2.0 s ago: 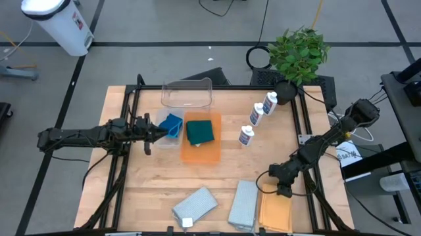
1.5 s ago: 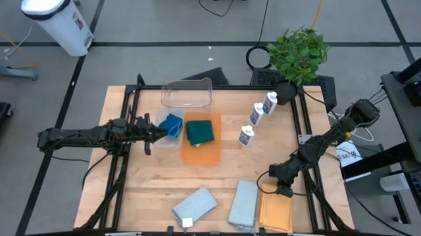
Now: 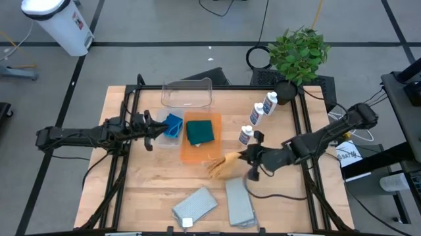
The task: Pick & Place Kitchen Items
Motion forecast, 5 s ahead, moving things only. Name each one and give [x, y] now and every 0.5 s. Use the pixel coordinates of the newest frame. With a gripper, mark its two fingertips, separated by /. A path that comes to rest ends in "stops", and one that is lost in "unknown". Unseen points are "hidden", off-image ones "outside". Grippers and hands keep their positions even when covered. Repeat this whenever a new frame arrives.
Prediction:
folded orange cloth: [223, 165] [221, 165] [221, 164] [220, 163] [220, 163] [220, 163] [218, 163] [216, 161] [212, 156] [207, 150] [203, 147]
robot's left gripper: [170, 125]/[170, 127] [177, 131]/[177, 133] [196, 137]/[196, 150] [219, 151]/[218, 165] [228, 154]/[226, 168] [230, 150]/[229, 164] [230, 158]/[229, 164] [219, 156]/[219, 157] [203, 137]/[203, 137] [202, 133]/[201, 134] [202, 138]/[201, 138]
robot's right gripper: [236, 154]/[236, 154] [229, 160]/[229, 160] [231, 162]/[231, 162] [230, 161]/[230, 161] [231, 161]/[231, 161] [231, 161]/[231, 161] [231, 161]/[231, 161] [233, 167]/[233, 165] stops

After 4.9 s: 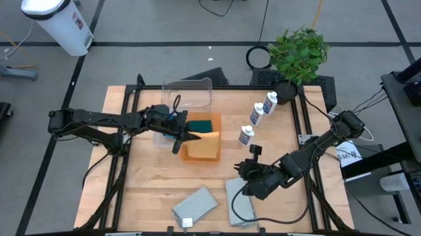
folded orange cloth: [203, 145] [203, 153] [202, 160] [200, 151] [199, 144] [199, 145] [200, 150] [201, 155] [201, 151] [204, 152] [203, 160]
robot's left gripper: [201, 137]/[201, 137] [203, 137]/[203, 138] [200, 150]/[200, 151] [199, 150]/[199, 151] [196, 133]/[196, 134] [197, 136]/[196, 137] [196, 145]/[196, 145] [199, 148]/[199, 149] [199, 138]/[199, 138] [204, 140]/[204, 140] [202, 151]/[202, 151]

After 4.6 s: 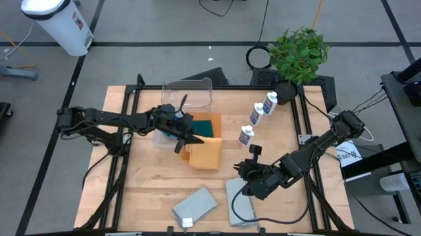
folded orange cloth: [205, 152] [203, 162] [203, 164] [203, 158] [202, 150] [201, 146] [201, 144] [200, 138] [201, 138] [201, 136] [201, 134]
robot's left gripper: [204, 141]/[204, 142] [201, 152]/[201, 152] [203, 159]/[202, 160] [203, 146]/[203, 146] [204, 135]/[204, 136] [202, 130]/[202, 131] [200, 129]/[200, 129] [199, 126]/[199, 126] [203, 129]/[203, 129] [202, 123]/[202, 124] [195, 115]/[199, 121]

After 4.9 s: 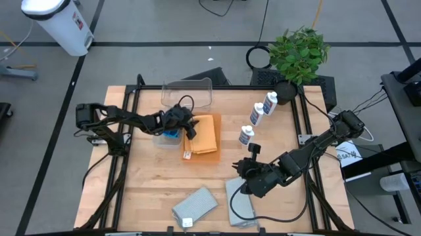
robot's left gripper: [196, 116]/[199, 121] [192, 110]/[199, 119] [196, 127]/[200, 136] [196, 125]/[200, 133] [182, 117]/[187, 125] [134, 110]/[144, 113] [132, 114]/[142, 116] [140, 113]/[149, 115] [139, 111]/[149, 114] [157, 113]/[164, 118] [178, 123]/[181, 132]
robot's right gripper: [233, 164]/[233, 164] [233, 164]/[233, 164] [232, 164]/[232, 164] [232, 164]/[232, 164] [232, 164]/[232, 164] [232, 164]/[232, 164] [232, 164]/[232, 164] [232, 164]/[232, 164] [232, 164]/[232, 164] [231, 164]/[231, 164] [218, 172]/[219, 172]

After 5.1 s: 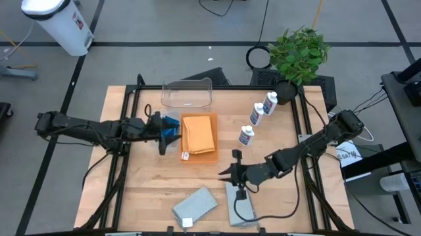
folded grey cloth: [241, 203] [241, 203] [241, 203] [241, 202] [235, 189] [230, 176] [225, 169] [224, 169] [224, 170] [223, 169] [220, 168]
robot's left gripper: [180, 126]/[182, 135] [181, 127]/[183, 136] [181, 127]/[183, 136] [181, 127]/[183, 136] [181, 127]/[183, 136] [182, 124]/[183, 133] [191, 131]/[191, 141] [214, 145]/[213, 156] [224, 155]/[223, 165] [226, 154]/[225, 164] [223, 158]/[223, 159]
robot's right gripper: [218, 177]/[218, 174] [224, 186]/[224, 173] [237, 185]/[237, 175] [240, 187]/[240, 181] [241, 187]/[240, 186] [237, 169]/[237, 169] [229, 161]/[229, 161] stops

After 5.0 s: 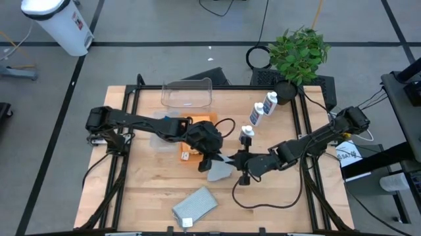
folded grey cloth: [220, 168] [205, 159] [200, 148] [200, 153] [199, 153] [198, 148] [197, 142] [196, 137] stops
robot's left gripper: [223, 158]/[223, 159] [205, 149]/[205, 149] [198, 137]/[198, 138] [198, 144]/[198, 144] [197, 145]/[197, 145] [198, 132]/[198, 133] [197, 121]/[197, 122] [196, 122]/[196, 123] [194, 120]/[195, 123] [188, 110]/[193, 119] [188, 123]/[191, 131]
robot's right gripper: [227, 162]/[227, 160] [235, 173]/[234, 170] [234, 172]/[234, 169] [232, 168]/[232, 165] stops

